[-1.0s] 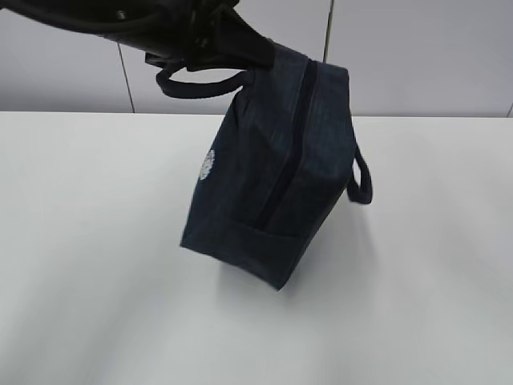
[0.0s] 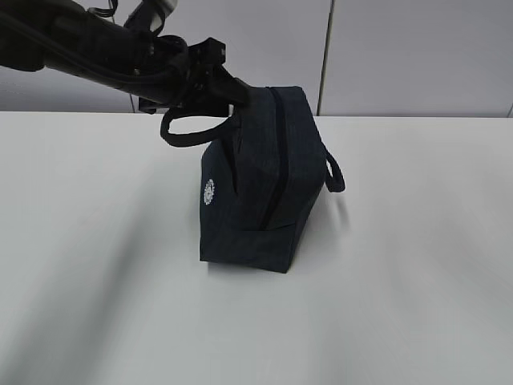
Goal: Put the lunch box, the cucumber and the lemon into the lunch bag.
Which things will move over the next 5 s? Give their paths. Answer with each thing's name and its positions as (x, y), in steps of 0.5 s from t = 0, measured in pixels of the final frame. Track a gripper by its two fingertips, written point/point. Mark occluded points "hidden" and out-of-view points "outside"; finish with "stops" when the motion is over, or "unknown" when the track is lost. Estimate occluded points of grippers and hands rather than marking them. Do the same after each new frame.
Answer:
robot's left gripper: (237, 109)/(250, 99) (162, 65)/(181, 53) (79, 8)/(103, 2) outside outside stops

